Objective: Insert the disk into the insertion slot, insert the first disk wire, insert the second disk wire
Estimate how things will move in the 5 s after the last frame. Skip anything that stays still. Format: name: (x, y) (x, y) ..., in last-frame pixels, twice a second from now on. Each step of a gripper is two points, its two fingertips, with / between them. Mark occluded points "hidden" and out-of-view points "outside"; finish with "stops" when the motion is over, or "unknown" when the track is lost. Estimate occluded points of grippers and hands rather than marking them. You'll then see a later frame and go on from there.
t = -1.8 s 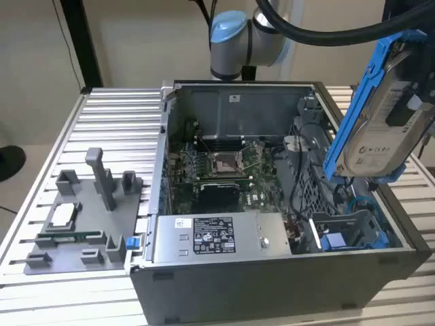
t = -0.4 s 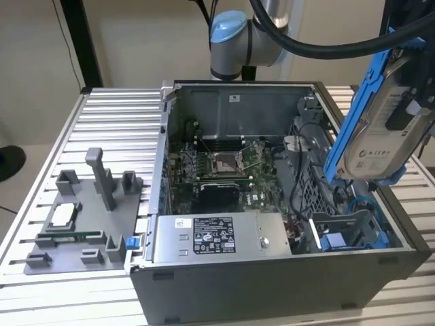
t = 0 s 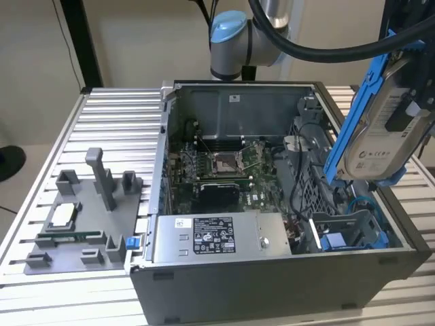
hard disk in blue caddy: (381, 115) (381, 116) (380, 117) (380, 117) (380, 119) (379, 121) (379, 124) (378, 125) stops
black Robotiq gripper: (385, 117)/(394, 128) (385, 118)/(394, 129) (384, 119)/(393, 130) (384, 120)/(393, 131) (384, 121)/(392, 132) (383, 123)/(391, 134) (381, 126)/(390, 137) (381, 127)/(389, 138) stops

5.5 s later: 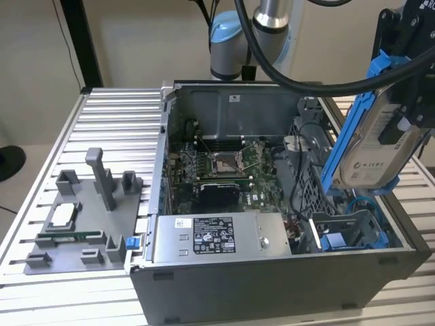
hard disk in blue caddy: (377, 130) (376, 133) (375, 136) (374, 138) (373, 139) (372, 141) (372, 143) (371, 145) (370, 148) (369, 151) (368, 154)
black Robotiq gripper: (379, 131)/(387, 142) (377, 134)/(385, 145) (375, 137)/(384, 148) (374, 139)/(383, 149) (374, 140)/(383, 150) (372, 142)/(381, 153) (372, 144)/(380, 155) (371, 146)/(379, 157) (369, 149)/(378, 160) (368, 152)/(376, 163) (367, 155)/(375, 165)

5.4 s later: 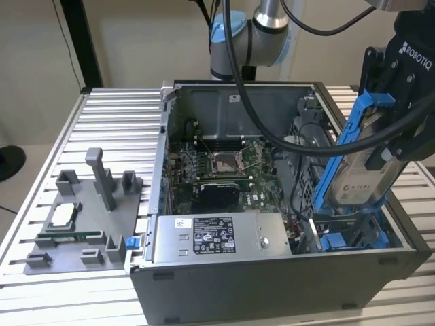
hard disk in blue caddy: (367, 157) (367, 158) (366, 160) (366, 161) (365, 163) (365, 166) (365, 168) (365, 171) (362, 177) (360, 182) (358, 187)
black Robotiq gripper: (366, 157)/(374, 168) (365, 158)/(373, 169) (364, 160)/(372, 171) (363, 161)/(371, 172) (362, 163)/(370, 174) (363, 166)/(371, 177) (363, 169)/(371, 180) (363, 172)/(371, 183) (360, 178)/(368, 188) (358, 183)/(366, 194) (356, 188)/(364, 199)

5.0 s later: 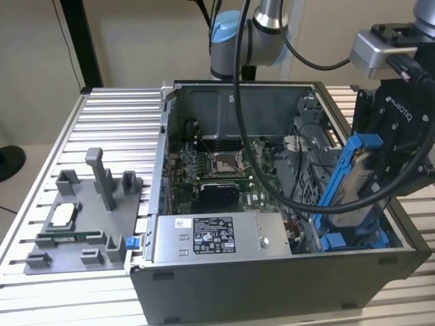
hard disk in blue caddy: (358, 187) (356, 193) (353, 198) (350, 202) (345, 217) (339, 231) (334, 245) (331, 254) stops
black Robotiq gripper: (356, 188)/(364, 199) (354, 193)/(361, 204) (352, 197)/(359, 207) (350, 200)/(358, 211) (351, 191)/(362, 207) (352, 183)/(367, 203) (353, 174)/(371, 200) (354, 168)/(374, 197) (353, 168)/(373, 197) (352, 166)/(372, 195) (349, 165)/(368, 194)

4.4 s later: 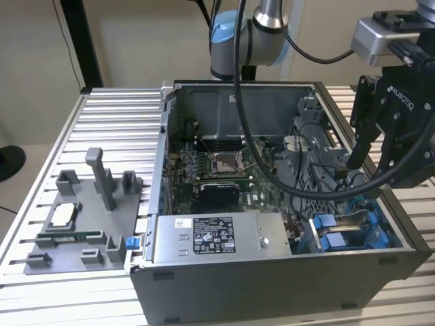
black Robotiq gripper: (352, 166)/(372, 196) (350, 165)/(370, 194) (345, 165)/(363, 192) (341, 164)/(358, 190) (341, 169)/(354, 188) (341, 171)/(352, 187) (340, 171)/(351, 186) (340, 173)/(348, 185) (338, 172)/(346, 182) (337, 170)/(344, 179) (337, 168)/(343, 178)

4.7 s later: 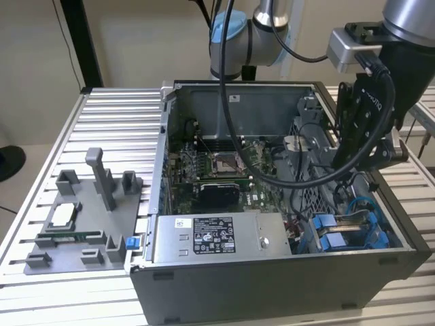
black Robotiq gripper: (336, 168)/(343, 178) (337, 168)/(343, 177) (337, 168)/(343, 177) (337, 167)/(343, 176) (338, 167)/(343, 176) (337, 171)/(342, 179) (336, 175)/(341, 182) (335, 177)/(340, 185) stops

